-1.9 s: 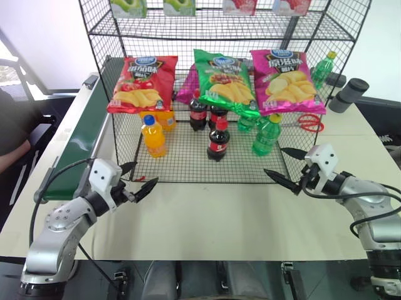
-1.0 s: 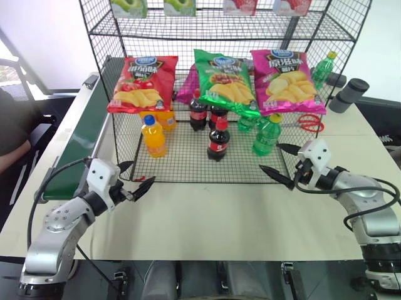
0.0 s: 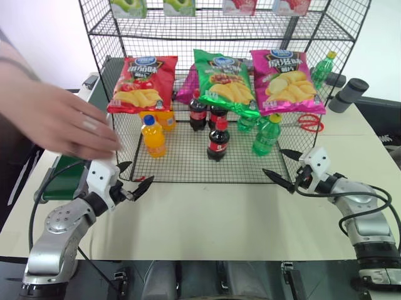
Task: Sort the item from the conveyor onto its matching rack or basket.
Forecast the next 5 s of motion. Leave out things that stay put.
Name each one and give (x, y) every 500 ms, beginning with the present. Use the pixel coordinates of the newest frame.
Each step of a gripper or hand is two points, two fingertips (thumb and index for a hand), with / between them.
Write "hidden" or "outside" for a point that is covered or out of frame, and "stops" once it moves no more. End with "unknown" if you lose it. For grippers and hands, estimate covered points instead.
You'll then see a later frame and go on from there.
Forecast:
cola bottle with red cap: (218, 140) (218, 140) (177, 136) (75, 100) (60, 34) (101, 48) (107, 57) (103, 63) (98, 70) (93, 76) (88, 85)
left gripper: (132, 161)/(154, 176) (132, 161)/(155, 175) (134, 161)/(156, 175) (135, 161)/(157, 175) (136, 159)/(158, 174) (136, 159)/(158, 173) (129, 155)/(153, 165) (85, 154)/(114, 158) (72, 152)/(103, 154) (72, 151)/(103, 153) (69, 151)/(100, 152)
right gripper: (262, 169)/(279, 150) (263, 171)/(280, 152) (258, 167)/(276, 148) (254, 165)/(272, 145) (250, 167)/(267, 146) (247, 165)/(264, 146) (244, 165)/(262, 147) (230, 167)/(246, 147) (221, 166)/(237, 145) (220, 167)/(236, 147) (217, 170)/(232, 148)
human hand: (105, 155)/(115, 156) (216, 148)/(228, 154) (165, 118)/(186, 122) (50, 44)/(81, 53) (37, 10)/(54, 8) (84, 24)/(97, 23) outside outside outside outside outside

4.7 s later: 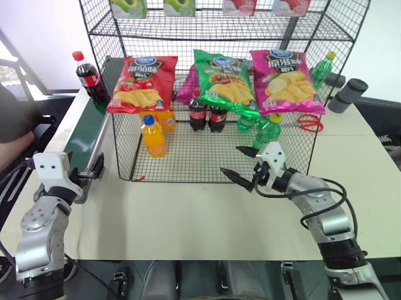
cola bottle with red cap: (91, 79) (85, 89) (80, 99) (74, 110) (66, 122) (57, 135) (50, 148) (76, 142) (142, 137) (189, 157) (194, 164)
left gripper: (73, 151)/(103, 152) (66, 151)/(98, 151) (60, 150)/(93, 150) (42, 147)/(77, 144) (36, 145)/(71, 142) (36, 145)/(71, 143) (38, 145)/(68, 142) (69, 136)/(96, 136) (138, 131)/(164, 140) (191, 149)/(209, 164) (195, 152)/(213, 169)
right gripper: (220, 167)/(236, 147) (214, 171)/(229, 149) (209, 175)/(223, 152) (204, 175)/(217, 152) (202, 175)/(215, 151) (200, 175)/(214, 152) (200, 177)/(213, 152) (197, 177)/(209, 152) (189, 178)/(200, 150) (180, 181)/(192, 151) (183, 186)/(193, 160)

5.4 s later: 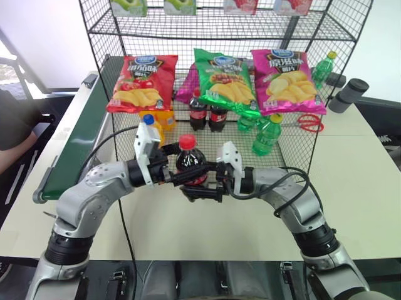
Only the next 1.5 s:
cola bottle with red cap: (192, 169) (206, 147) (210, 141) (213, 142)
left gripper: (191, 143)/(214, 166) (157, 150)/(178, 171) (157, 149)/(177, 170) (162, 148)/(182, 169)
right gripper: (180, 189)/(191, 165) (192, 161)/(208, 150) (196, 149)/(214, 143) (197, 145)/(218, 139)

